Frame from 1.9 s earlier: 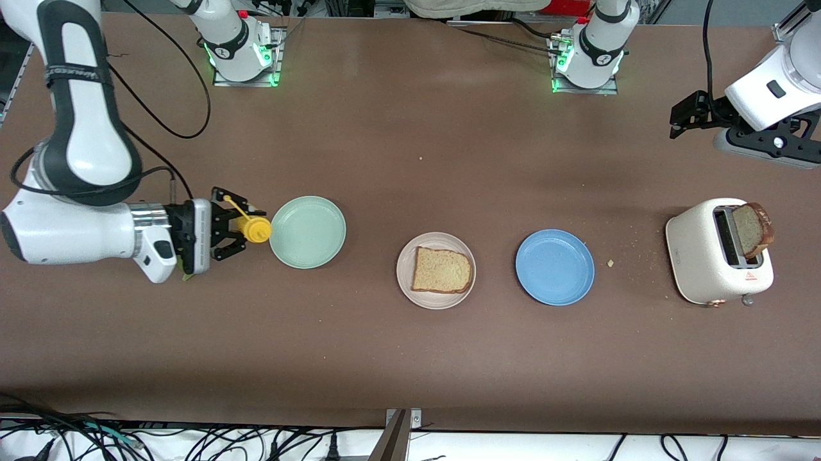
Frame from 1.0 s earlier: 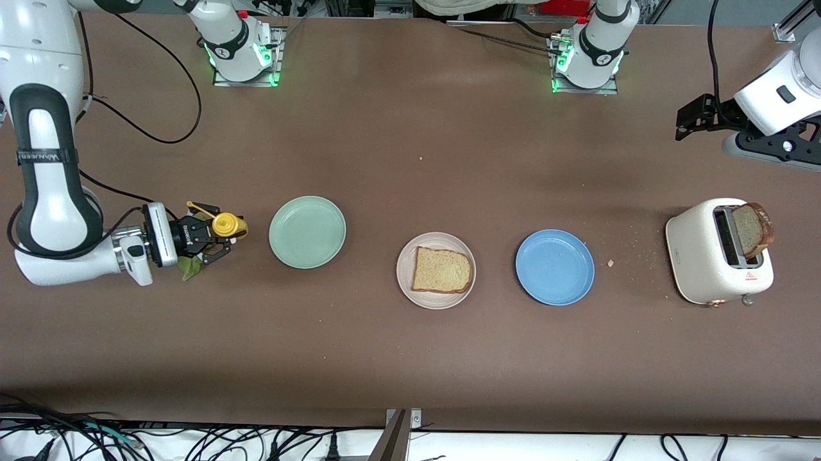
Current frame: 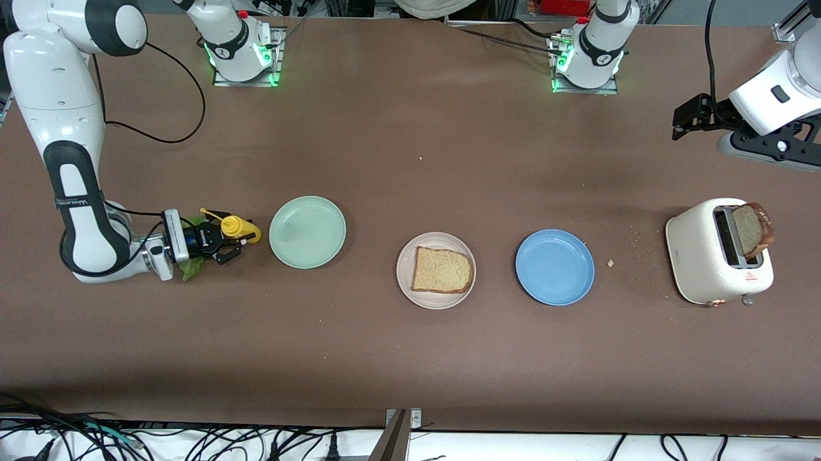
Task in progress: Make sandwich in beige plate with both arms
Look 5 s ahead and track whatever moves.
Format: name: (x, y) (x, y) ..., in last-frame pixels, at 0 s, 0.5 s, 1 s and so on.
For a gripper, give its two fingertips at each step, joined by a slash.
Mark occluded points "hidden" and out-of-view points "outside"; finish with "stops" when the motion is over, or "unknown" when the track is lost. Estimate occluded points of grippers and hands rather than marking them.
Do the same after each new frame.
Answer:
robot's right gripper: (256, 233)/(252, 221) (258, 235)/(254, 221) (254, 245)/(246, 213) (228, 244)/(219, 211) (187, 238)/(180, 203) (131, 232)/(134, 197) (96, 226)/(113, 197) (87, 233)/(118, 218) (110, 240)/(143, 242) (146, 242)/(178, 251) (171, 235)/(201, 245)

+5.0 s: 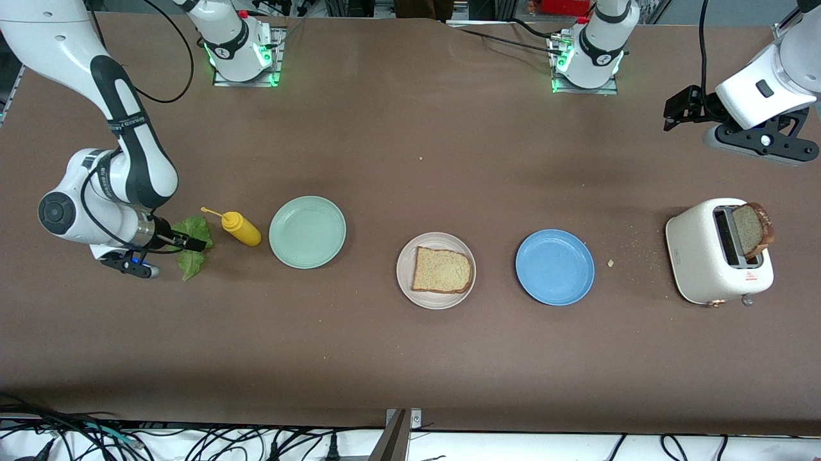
green lettuce leaf: (190, 245) (191, 246) (192, 251) (179, 252) (164, 253) (150, 251) (147, 252) (202, 248) (264, 245) (335, 244) (386, 244)
robot's right gripper: (172, 235)/(201, 245) (180, 238)/(208, 248) (191, 244)/(205, 249) (197, 248)/(199, 248) (179, 247)/(180, 247) (166, 244)/(166, 244) (162, 241)/(162, 241) (192, 236)/(192, 236) (274, 222)/(274, 222) (340, 230)/(340, 230) (387, 235)/(387, 235)

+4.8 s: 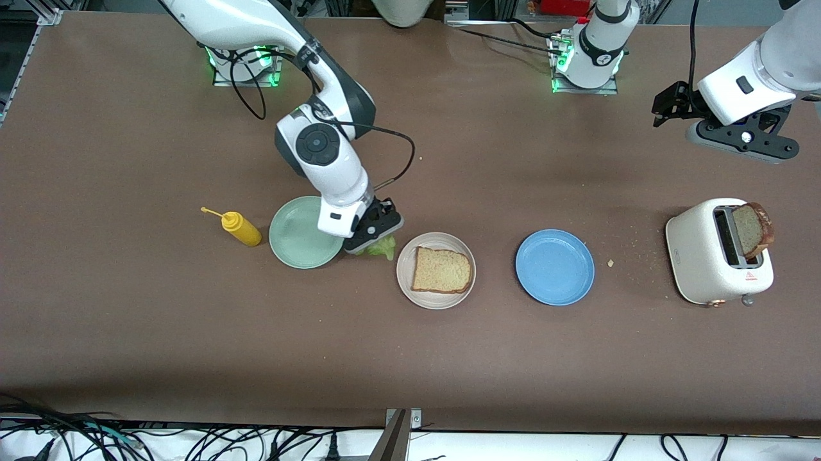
green lettuce leaf: (378, 243) (398, 245) (418, 247) (426, 249) stops
robot's left gripper: (658, 121)/(710, 135) (659, 122)/(711, 135) (660, 122)/(712, 135) (660, 122)/(712, 135) (660, 122)/(712, 135) (661, 122)/(713, 135) (678, 136)/(729, 146) (701, 159)/(751, 166) (749, 197)/(799, 198) (756, 223)/(800, 225) (738, 226)/(773, 228)
robot's right gripper: (374, 232)/(374, 232) (409, 238)/(409, 238) (425, 242)/(425, 242) (430, 242)/(431, 241) (420, 247)/(440, 235) (414, 250)/(444, 232) (381, 240)/(414, 223) (327, 221)/(362, 210) (262, 211)/(302, 206) (205, 216)/(247, 208) (148, 215)/(193, 213)

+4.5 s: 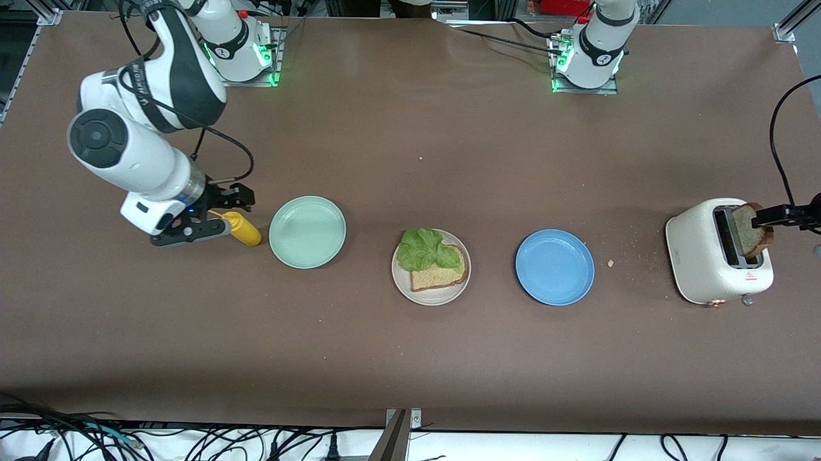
dark-crusted bread slice: (752, 230) (755, 230) (759, 230) (762, 228) (712, 221) (586, 216) (501, 227) (453, 246) (434, 256) (427, 258) (432, 264)
robot's left gripper: (756, 223)/(800, 225) (738, 226)/(774, 228) (752, 224)/(758, 224) (781, 215)/(785, 215) (731, 207)/(735, 208) (590, 201)/(593, 203) (513, 217)/(515, 219) (461, 240)/(462, 241) (448, 250)/(449, 252) (438, 249)/(439, 251) (442, 247)/(448, 260)
robot's right gripper: (205, 216)/(247, 208) (149, 215)/(193, 213) (110, 205)/(157, 205) (80, 183)/(130, 185) (74, 177)/(126, 179) (80, 171)/(132, 172) (85, 177)/(138, 177) (76, 176)/(129, 177) (70, 173)/(122, 175) stops

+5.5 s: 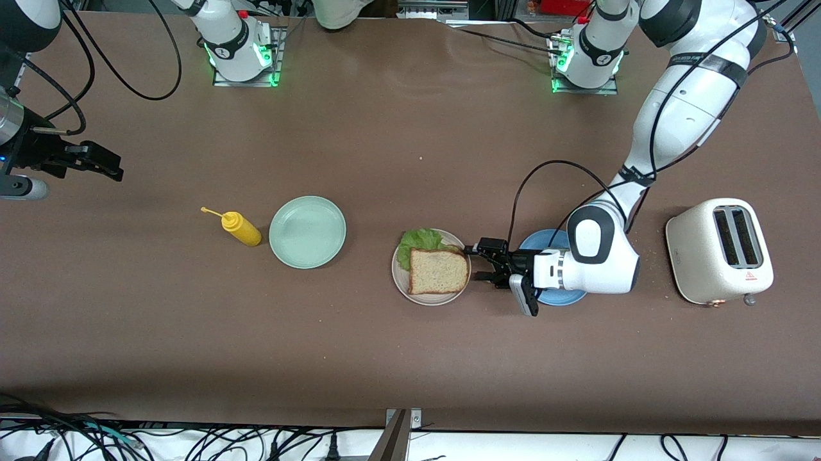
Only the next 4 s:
robot's left gripper: (464, 250)/(475, 274) (487, 247)/(501, 273) (537, 232)/(560, 259) (584, 193)/(621, 215) (651, 144)/(701, 157) (666, 153)/(717, 162) (673, 146)/(726, 151) stops

